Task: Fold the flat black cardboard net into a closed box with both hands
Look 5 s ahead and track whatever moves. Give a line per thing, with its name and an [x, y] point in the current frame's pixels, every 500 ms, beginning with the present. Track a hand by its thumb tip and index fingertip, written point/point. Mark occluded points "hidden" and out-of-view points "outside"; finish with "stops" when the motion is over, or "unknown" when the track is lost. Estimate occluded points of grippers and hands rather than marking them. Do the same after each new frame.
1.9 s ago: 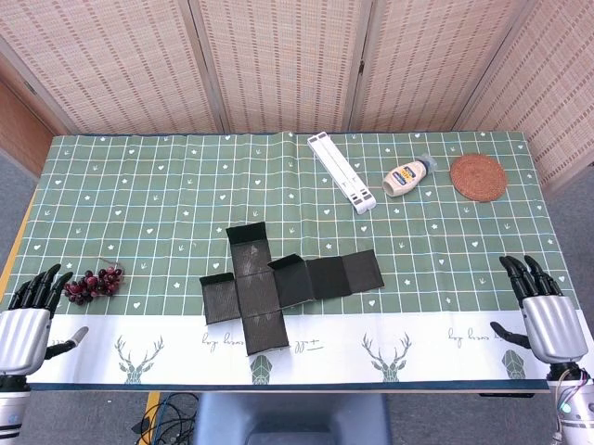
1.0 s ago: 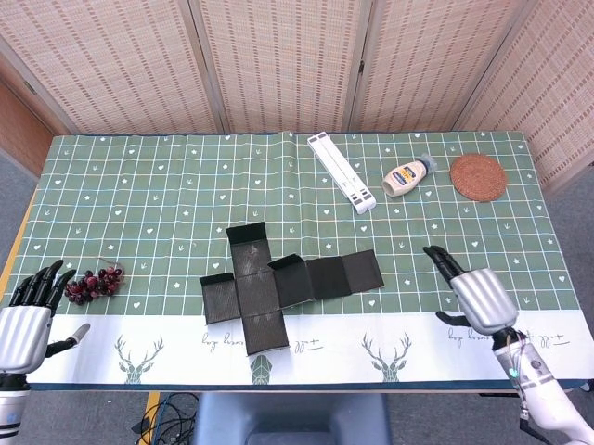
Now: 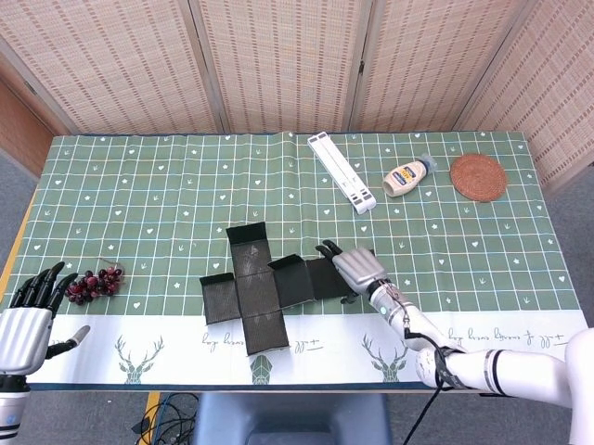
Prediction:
black cardboard box net: [280, 286] [280, 286] [280, 286] [280, 281] [276, 273] [273, 270] [272, 273] stops
left robot hand: [88, 327]/[76, 274] [87, 329]/[75, 276] [86, 329]/[73, 277] [104, 313]/[100, 270] [141, 289]/[142, 244] [159, 281]/[162, 224] [173, 280]/[175, 222] [185, 278]/[188, 222] [196, 282]/[200, 227] [210, 290]/[215, 231] [226, 298]/[230, 236]
right robot hand: [342, 301]/[316, 248] [331, 301]/[310, 249] [329, 303]/[309, 252] [326, 295]/[308, 250] [321, 288]/[303, 243] [318, 287]/[299, 241] [317, 288]/[298, 243] [315, 289]/[296, 243] stops

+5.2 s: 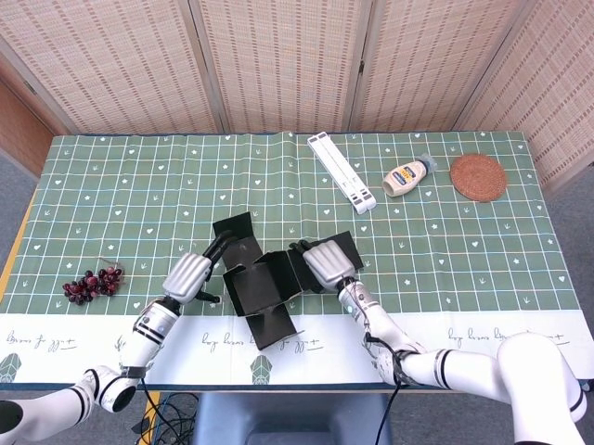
black cardboard box net: [275, 277] [277, 280] [278, 284] [279, 287] [280, 290] [281, 292] [278, 292] [275, 292] [274, 293] [272, 292] [262, 282]
left robot hand: [232, 301]/[236, 238] [239, 308]/[244, 244] [242, 311]/[243, 248] [246, 315]/[246, 255] [248, 320]/[252, 260] [251, 324]/[257, 265] [254, 327]/[262, 270] [255, 328]/[261, 276] [257, 329]/[256, 282] [256, 328]/[254, 281] [246, 317]/[241, 270]
right robot hand: [313, 288]/[291, 246] [310, 286]/[285, 247] [308, 286]/[279, 251] [304, 288]/[276, 257] [300, 290]/[274, 263] [297, 292]/[270, 268] [293, 293]/[263, 269] [289, 293]/[259, 269] [286, 292]/[255, 267] [284, 290]/[251, 263] [299, 276]/[263, 246]

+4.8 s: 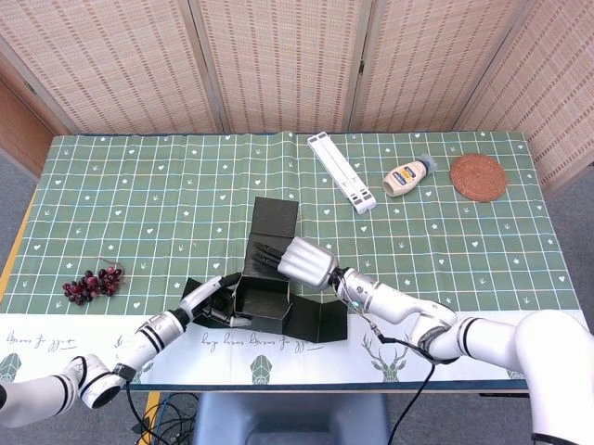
black cardboard box net: [265, 286] [256, 274] [246, 254] [238, 240] [234, 232] [232, 239] [236, 250] [245, 259] [250, 265] [255, 271] [258, 276]
left robot hand: [250, 322]/[245, 274] [239, 309]/[234, 262] [227, 285]/[218, 242] [219, 268]/[207, 231] [214, 260]/[201, 224] [217, 275]/[204, 233] [229, 289]/[216, 242] [239, 299]/[228, 251] [243, 305]/[233, 258] [246, 311]/[239, 264] [247, 316]/[244, 268]
right robot hand: [287, 281]/[253, 257] [323, 265]/[283, 224] [350, 268]/[320, 220] [328, 270]/[309, 217] [308, 273]/[291, 215] [297, 268]/[271, 214] [285, 274]/[254, 228] [280, 286]/[250, 246] [277, 294]/[246, 260] [274, 301]/[244, 273] [274, 307]/[249, 287]

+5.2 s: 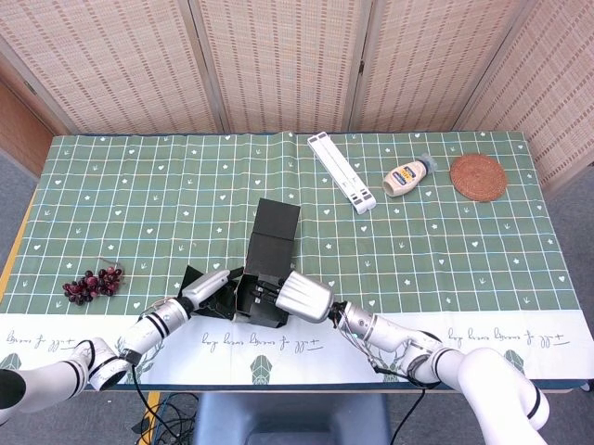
left robot hand: [248, 318]/[246, 270] [248, 318]/[249, 268] [249, 318]/[250, 266] [249, 318]/[251, 266] [249, 318]/[251, 267] [250, 319]/[251, 268] [251, 318]/[252, 270] [251, 318]/[253, 270] [252, 319]/[254, 270] [254, 322]/[256, 273] [256, 323]/[258, 273]
right robot hand: [274, 310]/[251, 294] [275, 312]/[253, 298] [276, 313]/[254, 300] [276, 314]/[254, 302] [276, 314]/[254, 303] [277, 314]/[255, 303] [276, 314]/[256, 302] [276, 314]/[255, 303] [278, 315]/[260, 305] [280, 316]/[266, 308] [282, 317]/[268, 309]

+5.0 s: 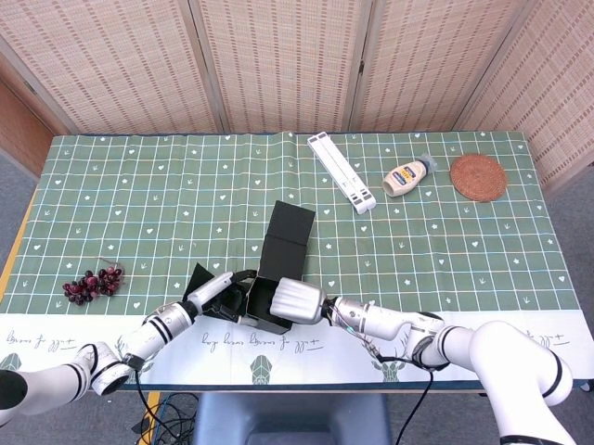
black cardboard box net: [268, 282] [268, 283] [265, 282] [263, 281] [265, 277] [264, 278] [261, 276] [249, 274] stops
left robot hand: [256, 323]/[258, 273] [257, 323]/[257, 273] [255, 321]/[252, 273] [252, 322]/[249, 271] [247, 321]/[250, 262] [240, 315]/[244, 250] [234, 313]/[236, 245] [228, 315]/[229, 245] [228, 314]/[228, 244] [226, 315]/[227, 245] [221, 312]/[220, 243]
right robot hand: [282, 317]/[268, 309] [283, 317]/[269, 309] [286, 313]/[263, 300] [291, 309]/[261, 288] [303, 302]/[267, 269] [320, 310]/[287, 259] [311, 311]/[288, 255] [293, 299]/[274, 242] [303, 307]/[289, 248] [293, 313]/[285, 257] [281, 313]/[275, 260]

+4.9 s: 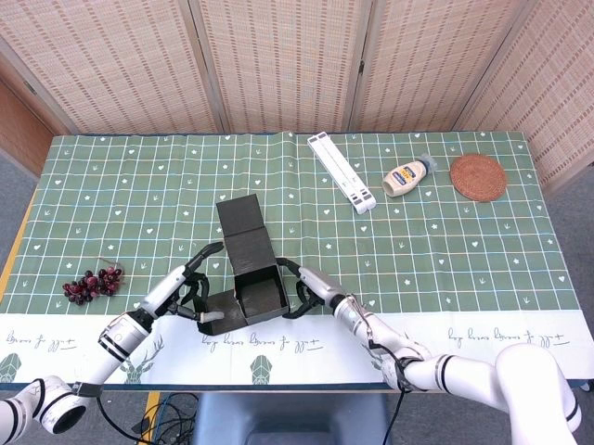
black cardboard box net: [248, 274] [244, 269] [261, 239] [281, 222] [279, 227] [274, 235] [272, 238] [266, 242] [262, 246] [258, 252] [258, 256]
left robot hand: [223, 315]/[224, 245] [212, 301]/[206, 235] [176, 273]/[153, 209] [175, 261]/[145, 197] [212, 267]/[196, 201] [228, 275]/[224, 206] [239, 277]/[243, 218] [241, 283]/[253, 244] [241, 291]/[255, 257] [240, 304]/[254, 271] [241, 311]/[256, 277]
right robot hand: [284, 315]/[276, 261] [270, 306]/[273, 258] [282, 280]/[297, 234] [302, 270]/[320, 222] [297, 275]/[316, 228] [290, 283]/[307, 235] [283, 288]/[298, 239] [280, 290]/[292, 241] [277, 292]/[287, 243] [275, 295]/[280, 248] [276, 298]/[281, 250]

